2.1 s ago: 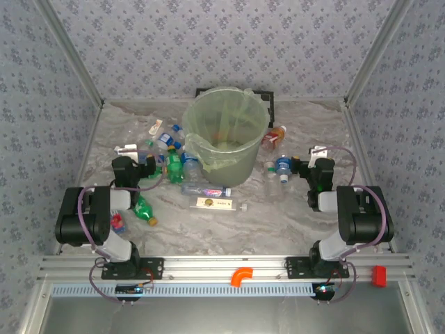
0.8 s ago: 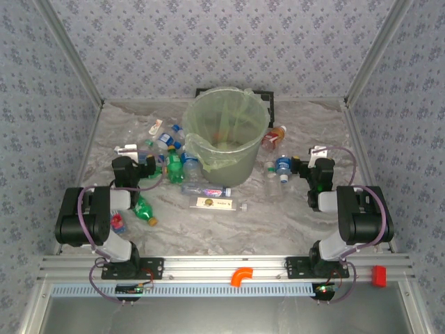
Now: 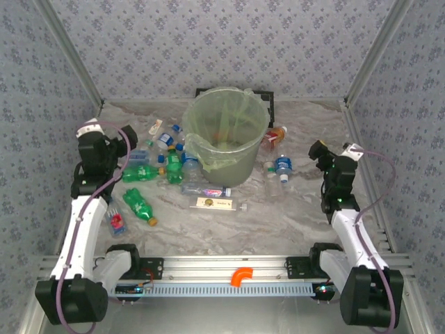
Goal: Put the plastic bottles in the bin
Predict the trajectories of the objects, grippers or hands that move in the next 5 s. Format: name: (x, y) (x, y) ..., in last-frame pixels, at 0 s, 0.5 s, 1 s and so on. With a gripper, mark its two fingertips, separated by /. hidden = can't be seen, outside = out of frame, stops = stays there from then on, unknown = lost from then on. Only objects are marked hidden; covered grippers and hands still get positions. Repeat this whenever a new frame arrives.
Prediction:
clear bottle with cream label: (217, 204) (217, 204) (217, 204) (217, 204) (217, 204) (217, 204) (217, 204) (216, 201) (221, 175) (229, 129) (227, 110)
robot's left gripper: (102, 143)/(126, 130) (141, 169)/(163, 159) (150, 176)/(174, 170) (144, 176)/(168, 170) (132, 175)/(156, 167) (130, 174)/(155, 166) (130, 175)/(155, 166) (129, 175)/(154, 167) (129, 172)/(154, 164) (137, 169)/(161, 164) (135, 167)/(160, 162)
robot's right gripper: (321, 143)/(342, 156) (300, 151)/(319, 162) (244, 194)/(265, 189) (211, 218)/(228, 196) (207, 217)/(219, 195) (207, 220)/(215, 202) (207, 223)/(213, 207) (206, 213)/(212, 201) (211, 188)/(219, 175) (223, 130)/(236, 119) (218, 111)/(230, 101)

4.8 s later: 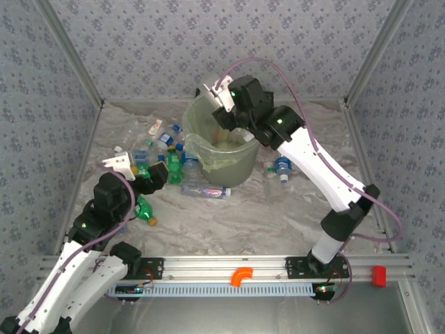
green bottle with yellow cap: (140, 206) (140, 206) (140, 206) (140, 206) (140, 206) (140, 206) (140, 206) (140, 206) (139, 204) (139, 183) (154, 140)
robot's left gripper: (137, 168)/(161, 163) (135, 168)/(159, 163) (135, 169)/(159, 164) (135, 171)/(160, 165) (130, 180)/(156, 170) (121, 202)/(146, 189) (123, 211)/(142, 196) (129, 210)/(144, 197) (129, 204)/(140, 194) (126, 184)/(136, 173) (140, 136)/(153, 127)
robot's right gripper: (220, 111)/(232, 102) (219, 113)/(231, 104) (216, 120)/(240, 103) (227, 121)/(254, 106) (249, 139)/(276, 128) (258, 152)/(282, 145) (263, 154)/(287, 146) (262, 154)/(286, 147) (262, 155)/(286, 147) (264, 155)/(287, 148) (256, 160)/(278, 150)

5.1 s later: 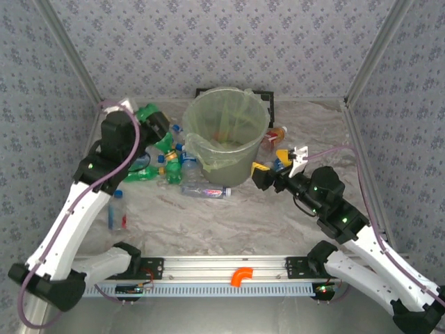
green bottle with yellow cap: (157, 130) (206, 104) (216, 115) hidden hidden hidden hidden hidden hidden hidden hidden
clear bottle with green neck band: (271, 182) (271, 182) (271, 182) (271, 182) (271, 182) (271, 182) (271, 182) (272, 178) (282, 164) (276, 128) (244, 104)
robot's left gripper: (148, 125)/(161, 117) (195, 95)/(211, 93) (210, 104)/(227, 104) (199, 109)/(228, 109) (182, 120)/(209, 117) (160, 144)/(186, 141) (151, 149)/(177, 146) (149, 149)/(175, 145) (148, 150)/(174, 146) (146, 151)/(172, 146) (137, 157)/(164, 152)
robot's right gripper: (254, 163)/(277, 153) (257, 169)/(281, 158) (261, 170)/(285, 160) (262, 168)/(287, 160) (265, 167)/(290, 167) (264, 180)/(283, 182) (265, 188)/(281, 189) (264, 185)/(277, 186) (274, 171)/(287, 173) (270, 140)/(285, 138) (242, 114)/(257, 110)

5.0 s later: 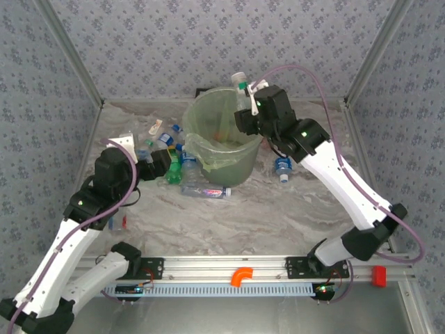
clear bottle with green neck band: (244, 104) (236, 121) (229, 138) stops
blue-label bottle with white cap: (283, 166) (283, 166) (283, 166) (283, 166) (283, 166) (283, 166) (283, 166) (283, 166) (285, 165) (277, 148) (261, 120)
robot's left gripper: (137, 157)/(164, 152) (134, 158)/(161, 154) (134, 158)/(161, 154) (135, 159)/(162, 155) (140, 165)/(166, 160) (149, 164)/(173, 161) (151, 169)/(175, 166) (152, 169)/(175, 166) (152, 169)/(175, 166) (148, 165)/(171, 161) (147, 163)/(170, 159)
robot's right gripper: (242, 114)/(257, 110) (235, 117)/(250, 112) (229, 118)/(256, 108) (235, 117)/(265, 107) (262, 129)/(291, 126) (282, 147)/(304, 153) (276, 159)/(296, 165) (275, 161)/(292, 166) (277, 163)/(291, 167) (285, 152)/(299, 156) (269, 120)/(286, 118)

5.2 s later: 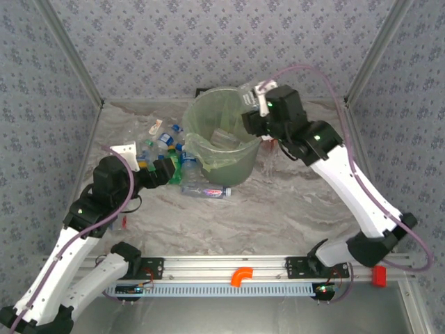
blue-label bottle with white cap: (255, 109) (223, 122) (218, 125) hidden hidden hidden hidden hidden hidden hidden hidden
robot's left gripper: (146, 164)/(169, 160) (138, 166)/(163, 162) (136, 167)/(161, 163) (136, 167)/(161, 163) (135, 167)/(160, 163) (133, 168)/(158, 163) (114, 184)/(139, 173) (100, 196)/(125, 183) stops
robot's right gripper: (249, 115)/(267, 109) (216, 128)/(227, 114) (217, 130)/(228, 115) (215, 134)/(232, 110) (214, 129)/(233, 105) (219, 143)/(241, 120) (187, 188)/(200, 160) (179, 206)/(183, 187) (188, 199)/(192, 182) (189, 201)/(193, 184) (191, 198)/(193, 185)

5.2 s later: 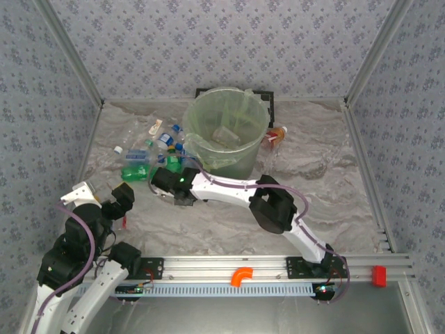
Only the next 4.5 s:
clear bottle with purple label: hidden hidden (223, 128) (236, 119) (248, 111) (242, 121) (237, 131) stops
robot's left gripper: (97, 197)/(122, 184) (98, 193)/(124, 181) (113, 183)/(138, 174) (130, 178)/(153, 172) (133, 176)/(157, 171) (133, 176)/(157, 171) (133, 176)/(157, 171) (136, 176)/(160, 170) (140, 175)/(165, 167) (129, 176)/(148, 163)
robot's right gripper: (188, 196)/(190, 183) (176, 173)/(183, 158) (200, 124)/(213, 112) (238, 101)/(251, 96) (244, 95)/(258, 92) (240, 99)/(265, 93) (241, 99)/(267, 93) (248, 106)/(274, 100) (271, 125)/(297, 123) (277, 144)/(300, 148)

